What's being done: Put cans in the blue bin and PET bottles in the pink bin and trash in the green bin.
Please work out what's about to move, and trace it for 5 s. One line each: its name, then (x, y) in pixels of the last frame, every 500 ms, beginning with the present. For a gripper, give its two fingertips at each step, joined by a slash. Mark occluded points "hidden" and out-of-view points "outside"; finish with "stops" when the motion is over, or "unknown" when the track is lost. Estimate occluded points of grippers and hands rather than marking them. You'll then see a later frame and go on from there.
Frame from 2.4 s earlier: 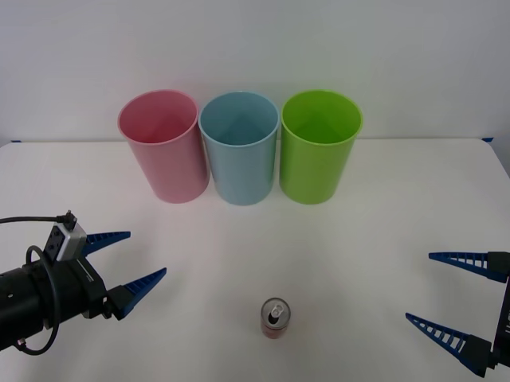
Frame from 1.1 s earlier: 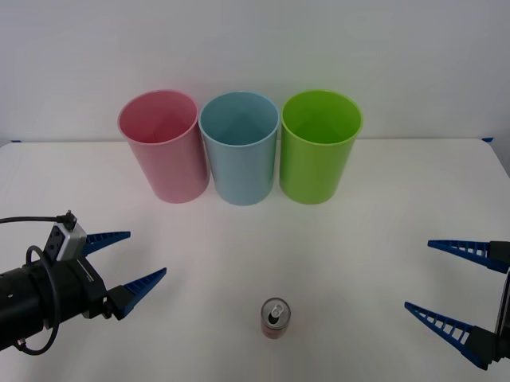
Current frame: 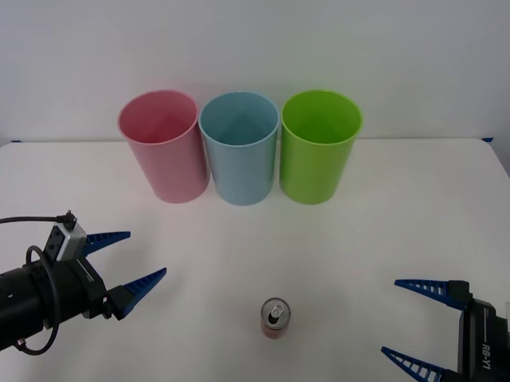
red soda can: (276, 318) (276, 318) (276, 318) (276, 318) (276, 318) (276, 318) (276, 318) (276, 316) (280, 310) (301, 295) (336, 260)
robot's right gripper: (388, 348)/(399, 286) (354, 355)/(369, 296) (336, 362)/(352, 306) (314, 358)/(331, 303) (288, 352)/(308, 299) (267, 347)/(288, 296) (250, 341)/(274, 291) (256, 324)/(269, 298) (263, 308)/(265, 305) (284, 289)/(286, 284) (320, 255)/(323, 250)

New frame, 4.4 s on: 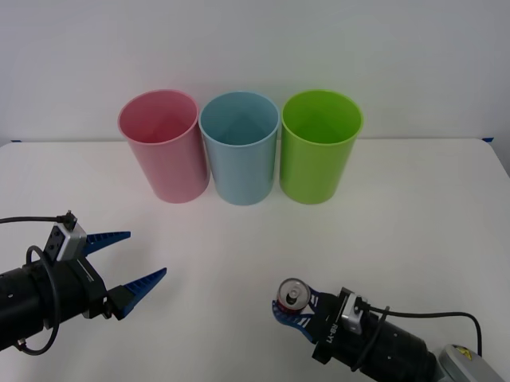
red soda can: (291, 300) (336, 273) (334, 211) (288, 139) (261, 102) (242, 83) (235, 80) (239, 89) (240, 93) hidden hidden
robot's right gripper: (275, 295)/(277, 291) (319, 265)/(321, 261) (314, 198)/(318, 194) (272, 117)/(276, 114) (232, 72)/(236, 70) (216, 54)/(221, 53) (224, 70)/(228, 68) (228, 82)/(232, 80) (215, 91)/(247, 75) (207, 91)/(251, 69) (214, 77)/(259, 55)

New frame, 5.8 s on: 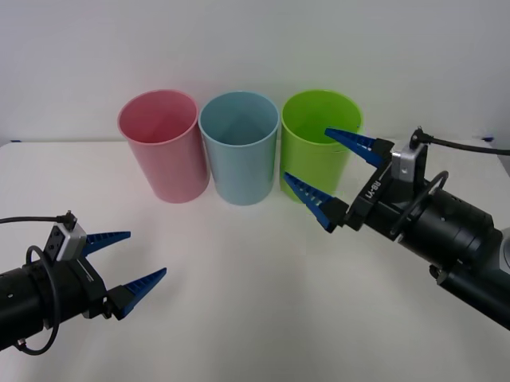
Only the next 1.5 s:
robot's right gripper: (290, 177)/(327, 137) (325, 251)/(357, 205) (356, 288)/(388, 236) (373, 309)/(401, 252)

